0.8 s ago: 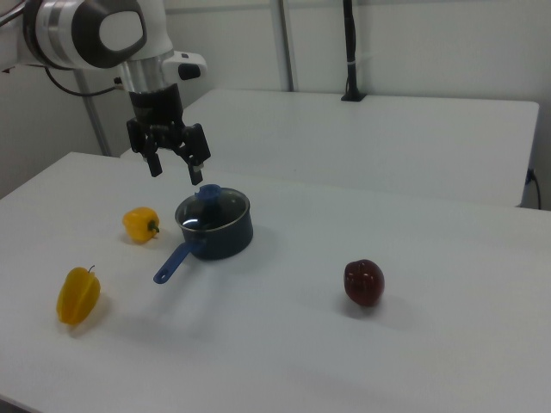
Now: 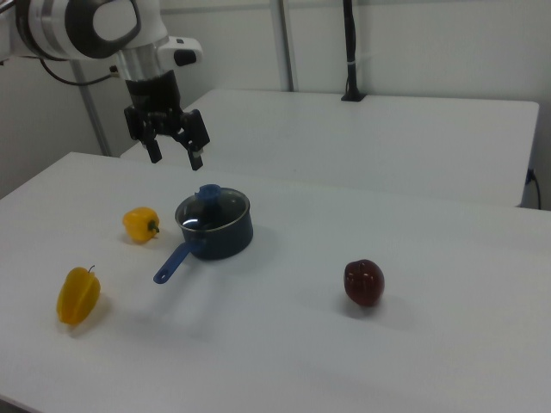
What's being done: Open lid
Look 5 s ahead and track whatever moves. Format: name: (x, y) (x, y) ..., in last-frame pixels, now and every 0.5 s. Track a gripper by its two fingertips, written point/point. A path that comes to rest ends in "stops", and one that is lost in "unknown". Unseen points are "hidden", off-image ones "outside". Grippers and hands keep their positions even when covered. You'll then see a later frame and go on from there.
glass lid with blue knob: (213, 208) (213, 208) (213, 208) (213, 208) (213, 208) (219, 206) (228, 204) (237, 202) (262, 245) (273, 268) (277, 277)
black robot gripper: (156, 162)/(197, 169) (173, 167)/(212, 173) (183, 175)/(220, 179) (188, 184)/(221, 188) (192, 193)/(223, 196) (201, 192)/(229, 195) (211, 186)/(237, 192) (222, 181)/(244, 188) (250, 228)/(272, 233) (262, 251)/(284, 257) (254, 253)/(278, 259)

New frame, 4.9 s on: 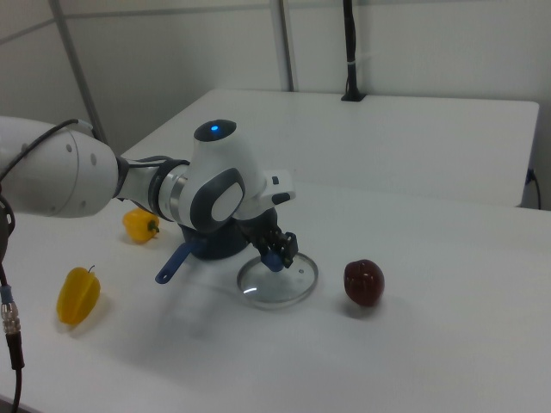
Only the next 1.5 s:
black robot gripper: (265, 260)/(288, 266) (228, 235)/(256, 241) (191, 211)/(225, 216) (154, 187)/(195, 191)

